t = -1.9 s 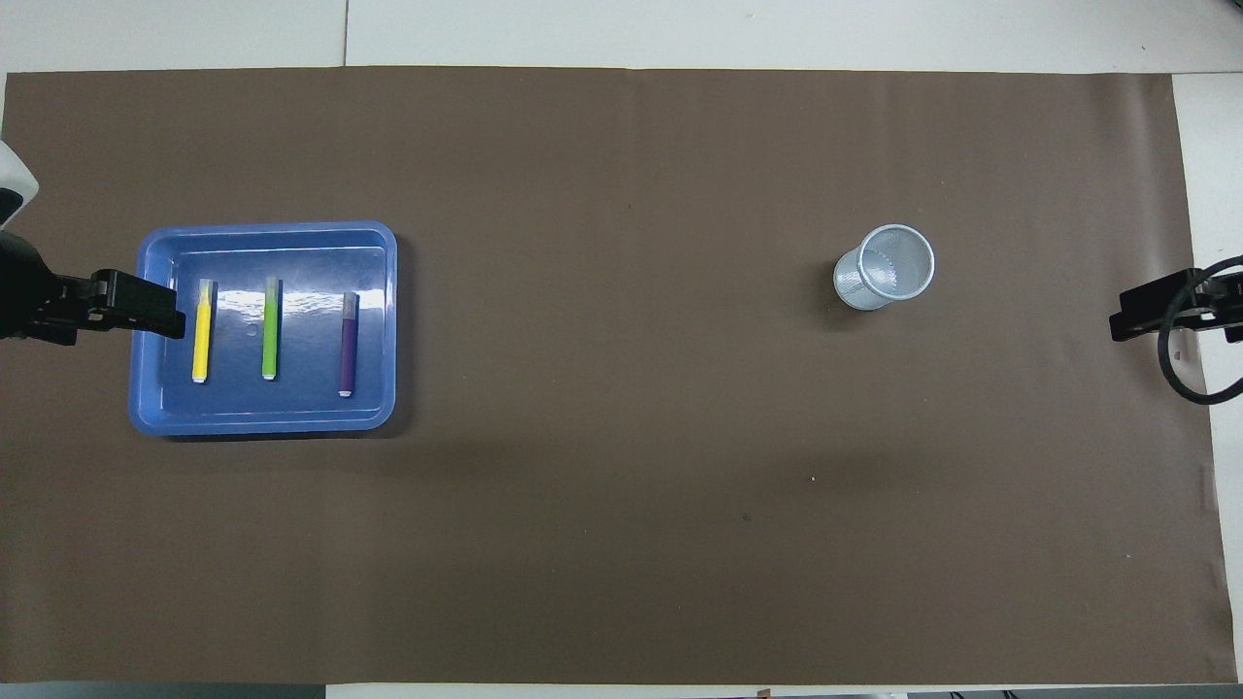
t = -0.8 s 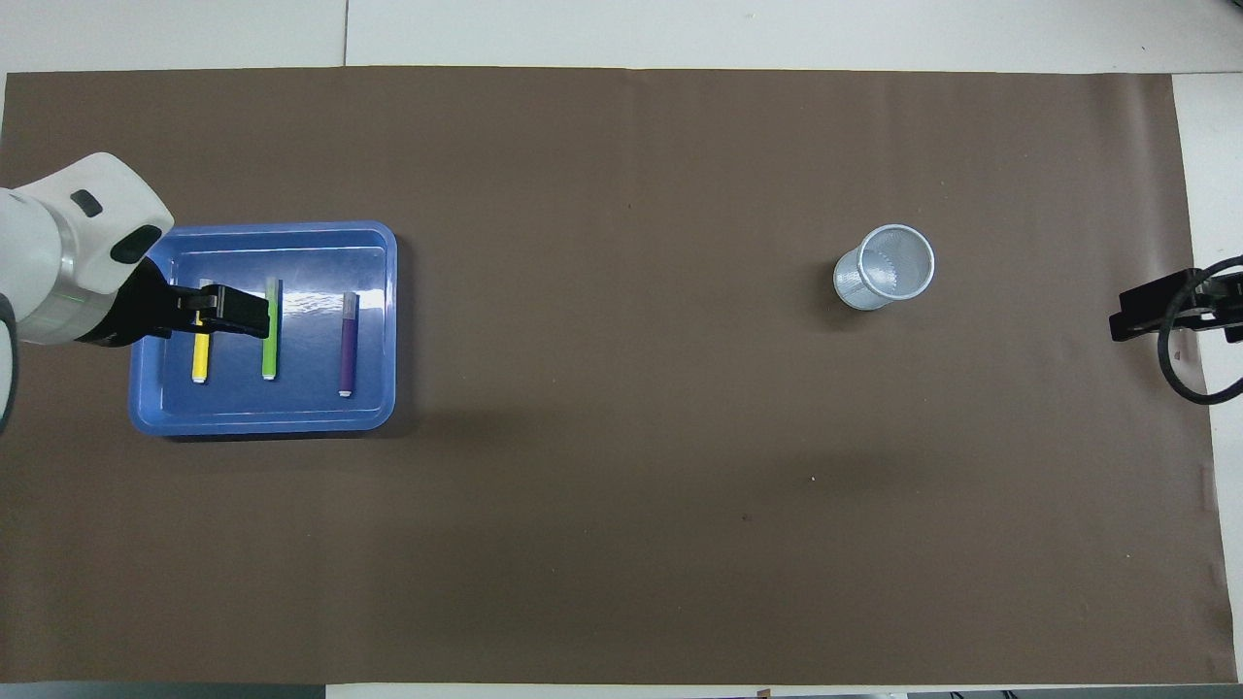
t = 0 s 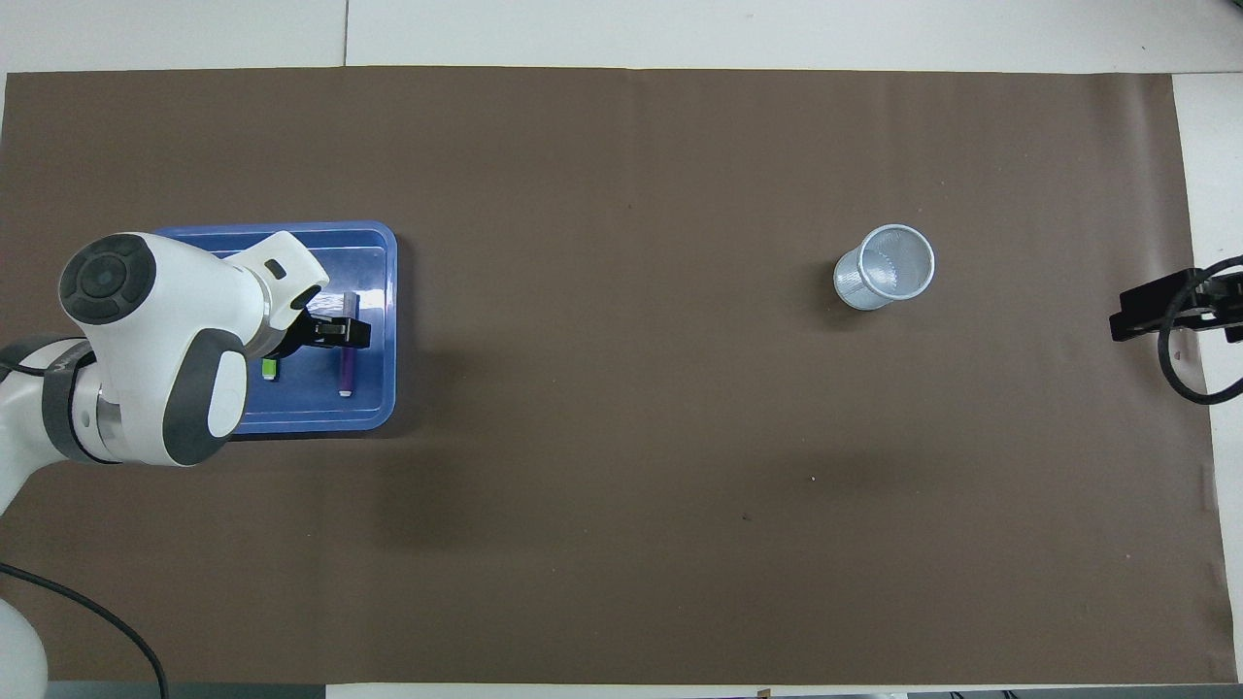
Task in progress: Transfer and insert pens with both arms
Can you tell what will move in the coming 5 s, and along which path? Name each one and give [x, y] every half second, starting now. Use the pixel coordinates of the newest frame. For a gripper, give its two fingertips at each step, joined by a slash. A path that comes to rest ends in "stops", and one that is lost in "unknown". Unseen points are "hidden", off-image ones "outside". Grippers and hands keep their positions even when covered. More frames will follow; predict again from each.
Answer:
purple pen: [348, 346] [348, 346] [338, 344] [325, 327] [368, 318] [482, 297] [599, 276] [678, 285] [714, 306] [712, 304] [707, 297]
robot's left gripper: [358, 337]/[293, 334] [371, 331]/[313, 327] [346, 326]/[332, 326] [337, 314]/[324, 314] [362, 296]/[350, 301] [470, 270]/[464, 282] [587, 254]/[584, 269] [656, 269]/[655, 285] [688, 293]/[686, 309] [686, 292]/[685, 308] [681, 281]/[679, 297]
robot's right gripper: [1227, 331]/[1120, 329] [1227, 331]/[1120, 329] [1216, 330]/[1110, 329] [1146, 330]/[1050, 330] [1025, 314]/[956, 292] [911, 342]/[870, 292] [818, 335]/[787, 278] [765, 328]/[735, 270] [744, 317]/[717, 266] [745, 320]/[720, 273] [735, 308]/[727, 293]

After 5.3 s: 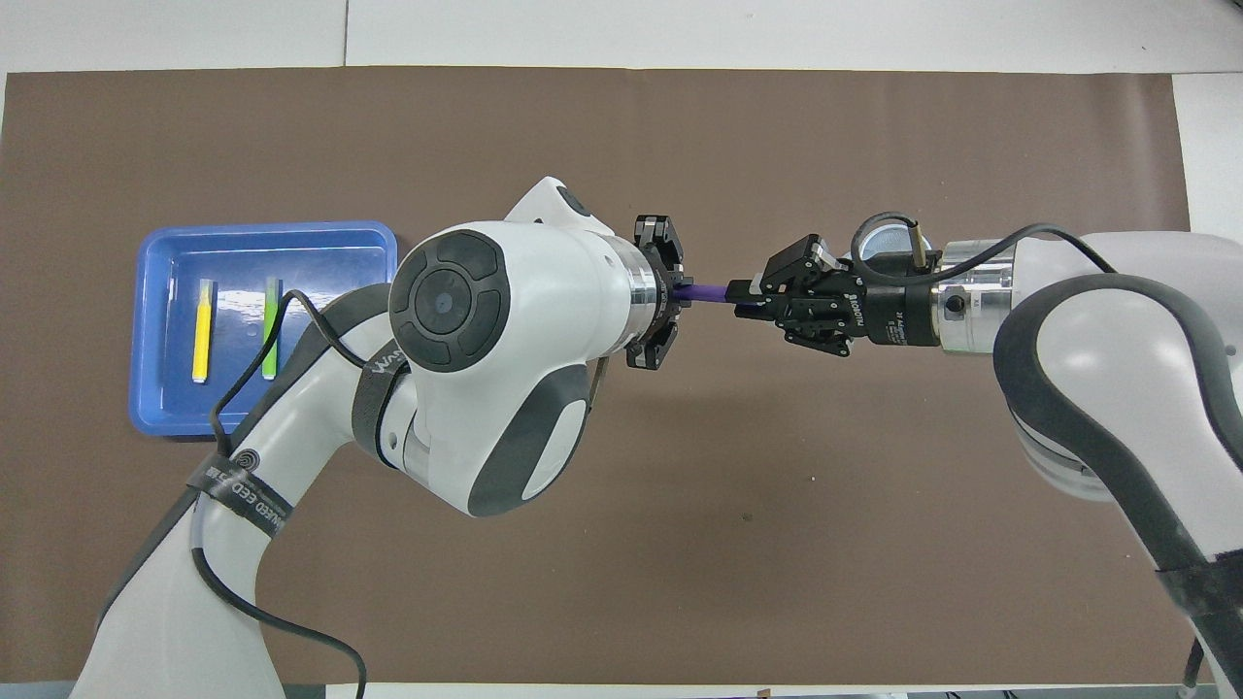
purple pen: [705, 293] [757, 289] [873, 286] [924, 246] [910, 258] [898, 275] stops
green pen: [270, 328] [270, 328] hidden hidden [270, 328] [270, 328] [269, 326] [268, 323] [298, 316] [411, 301] [531, 285]
robot's left gripper: [681, 280]/[680, 296] [670, 263]/[642, 328] [573, 260]/[515, 313] [431, 272]/[360, 283] [310, 301]/[240, 294] [297, 313]/[236, 307] [289, 315]/[258, 313] [279, 312]/[267, 313] [292, 295]/[280, 301] [406, 288]/[399, 300] [523, 268]/[519, 282]
robot's right gripper: [736, 306]/[729, 293] [759, 299]/[751, 288] [920, 284]/[903, 284] [963, 233]/[945, 237] [949, 248]/[932, 253] [936, 261]/[920, 266] [924, 267]/[908, 273] [939, 256]/[893, 272] [902, 228]/[849, 244] [813, 243]/[760, 231] [730, 261]/[690, 224]

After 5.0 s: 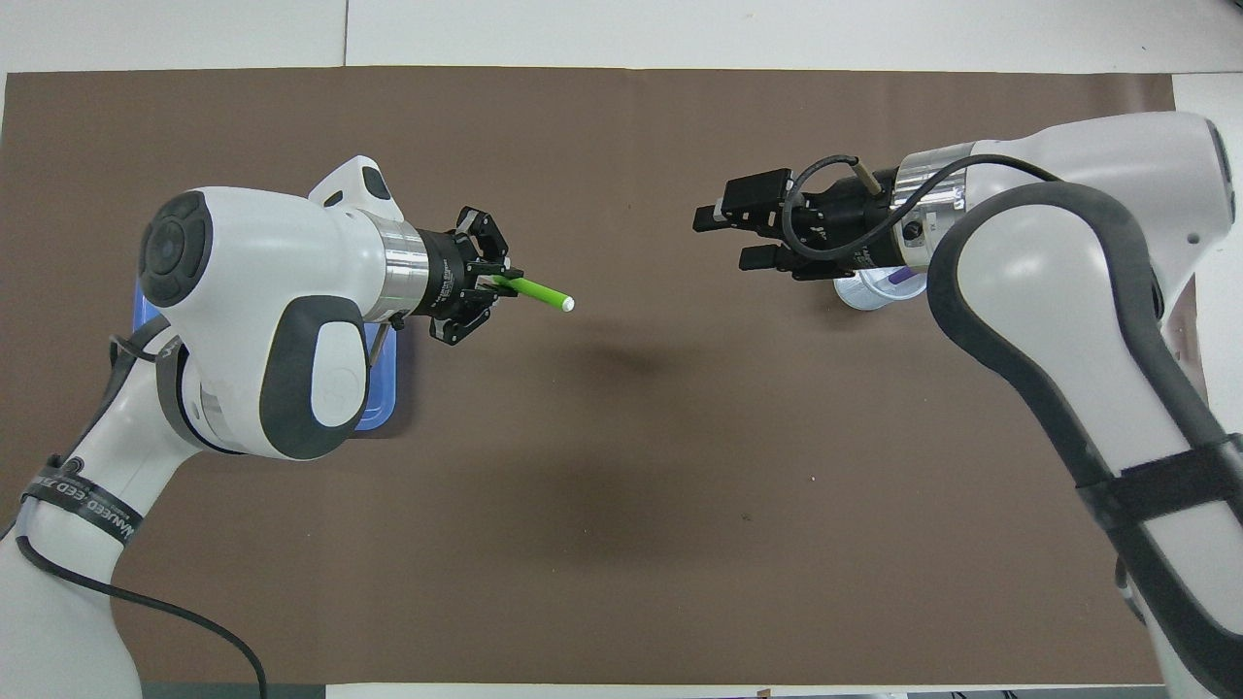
green pen: [522, 287] [587, 272] [625, 270] [634, 269] [639, 266] [641, 265] [701, 250] [878, 241] [918, 242] [897, 253] [880, 266]
robot's left gripper: [514, 271]/[511, 284] [588, 252]/[587, 267] [611, 257]/[611, 272] [618, 257]/[618, 272] [617, 252]/[617, 267] [619, 250]/[618, 274] [610, 232]/[579, 306] [485, 227]/[439, 283] [330, 263]/[265, 286] [235, 295]/[167, 298] [248, 318]/[184, 319]
robot's right gripper: [740, 257]/[698, 221] [688, 286]/[653, 248] [679, 286]/[649, 254] [677, 284]/[652, 256] [675, 275]/[667, 265] [675, 274]/[667, 265] [738, 254]/[728, 247] [924, 231]/[910, 232] [954, 219]/[940, 226] [926, 233]/[912, 241] [907, 258]/[895, 267]

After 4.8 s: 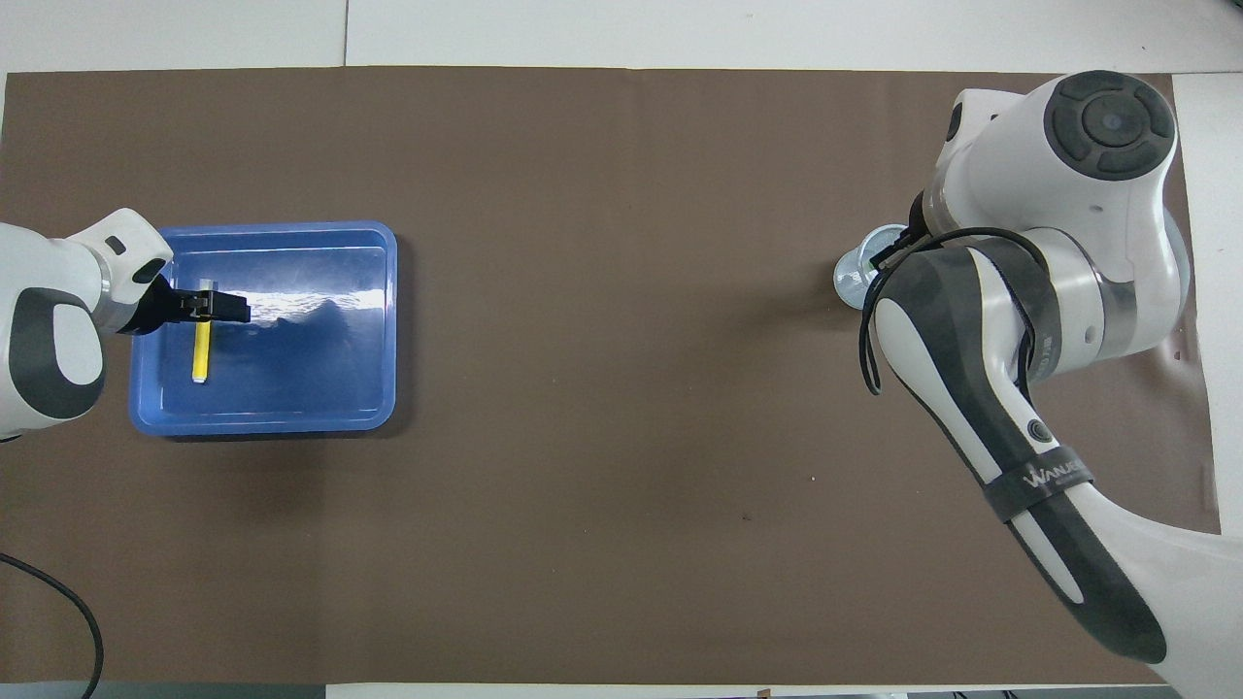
yellow pen: [202, 332] [203, 332] [210, 332] [260, 329] [367, 322] [474, 314] [577, 282] [637, 255] [647, 245] [647, 245] [688, 245]
robot's left gripper: [243, 311]/[178, 312] [242, 322]/[180, 325] [215, 325]/[202, 326] [238, 318]/[226, 320] [337, 306]/[326, 314] [474, 300]/[466, 311] [576, 266]/[572, 280] [630, 241]/[629, 256] [640, 229]/[639, 245] [641, 229]/[641, 245] [616, 228]/[599, 282]
robot's right gripper: [909, 243]/[897, 252] [904, 268]/[892, 276] [902, 267]/[891, 276] [918, 255]/[879, 284] [889, 221]/[844, 246] [780, 228]/[732, 223] [722, 244]/[689, 219] [693, 262]/[667, 236] [683, 257]/[670, 245] [681, 255]/[671, 245] [719, 253]/[708, 246]

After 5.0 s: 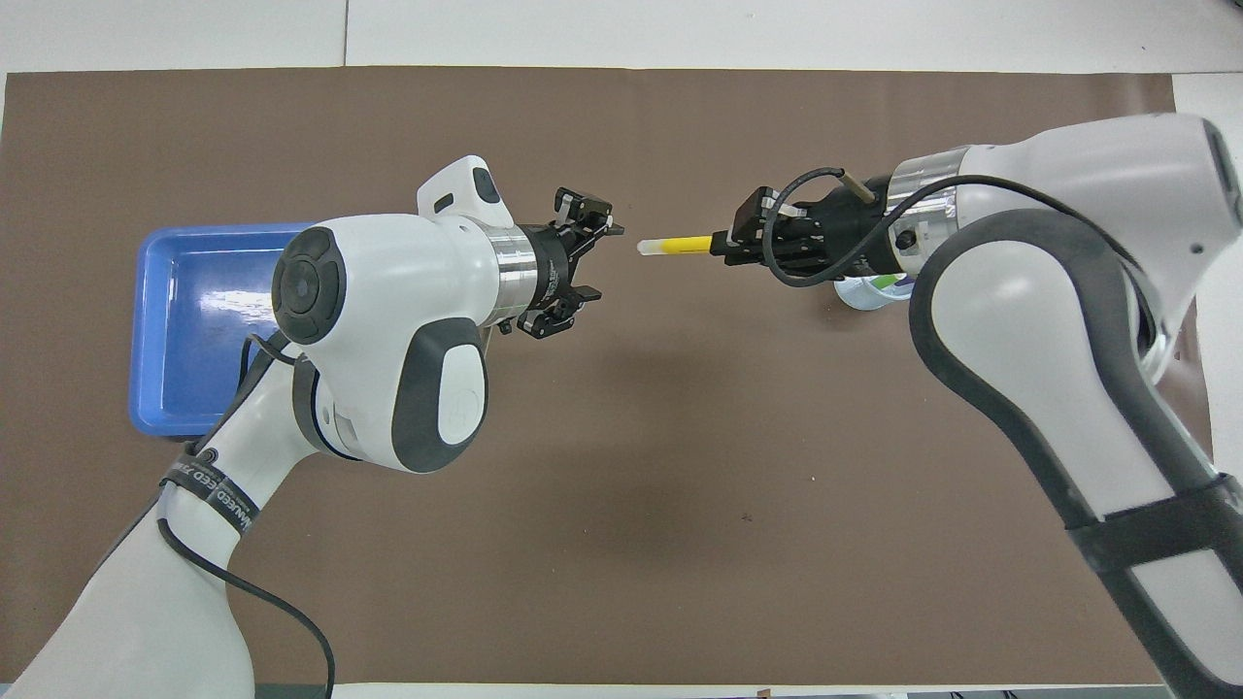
yellow pen: [691, 245] [859, 220] [894, 217] [899, 226] [904, 235] [904, 244] [893, 253] [884, 257] stops
robot's left gripper: [612, 228]/[593, 285] [507, 242]/[456, 293] [372, 263]/[306, 286] [288, 261]/[213, 276] [224, 272]/[133, 281] [179, 298]/[79, 304] [169, 320]/[69, 328] [173, 321]/[73, 328] [155, 320]/[49, 325] [136, 321]/[31, 324] [132, 320]/[27, 325]
robot's right gripper: [728, 252]/[717, 245] [891, 219]/[875, 220] [931, 203]/[914, 208] [924, 214]/[908, 220] [925, 222]/[909, 228] [936, 233]/[921, 239] [919, 245]/[904, 251] [913, 248]/[899, 253] [908, 250]/[894, 255] [917, 247]/[880, 262] [931, 235]/[867, 262]

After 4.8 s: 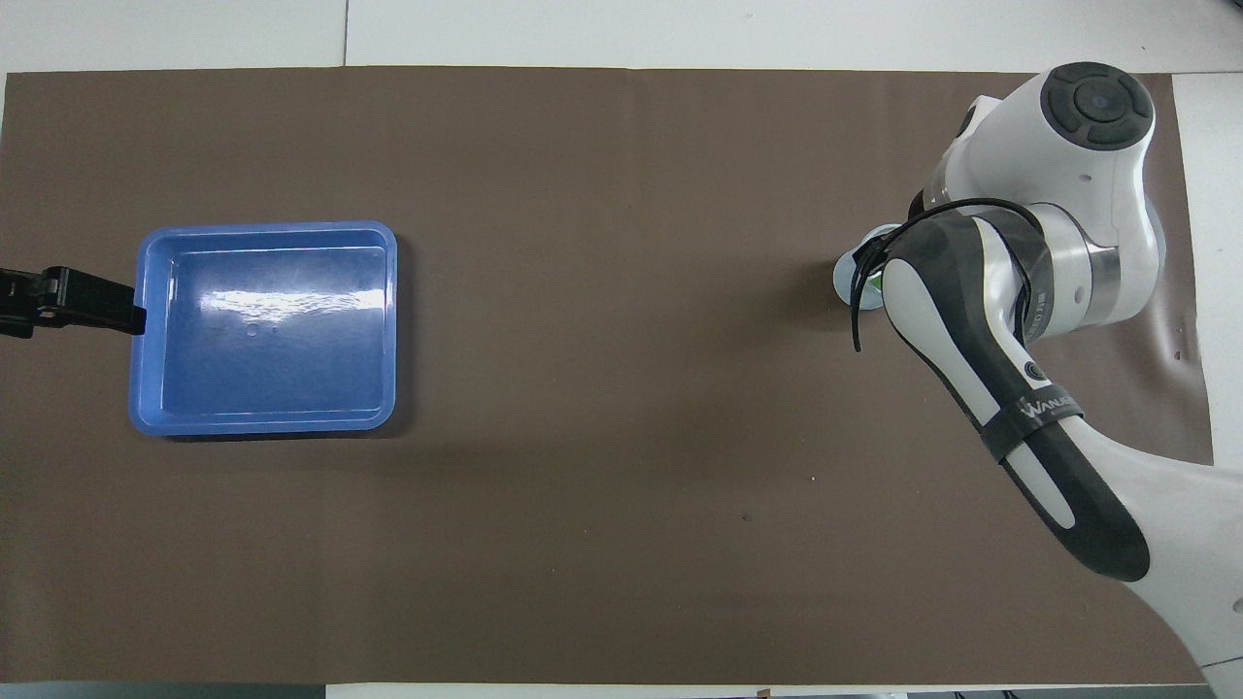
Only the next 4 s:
robot's right gripper: [932, 240]/[870, 265] [937, 219]/[865, 246] [993, 212]/[911, 242] [1102, 235]/[1004, 265] [1174, 255]/[1075, 274] [1176, 289]/[1072, 313] [1184, 295]/[1081, 316] [1184, 296]/[1079, 314] [1204, 305]/[1097, 322]

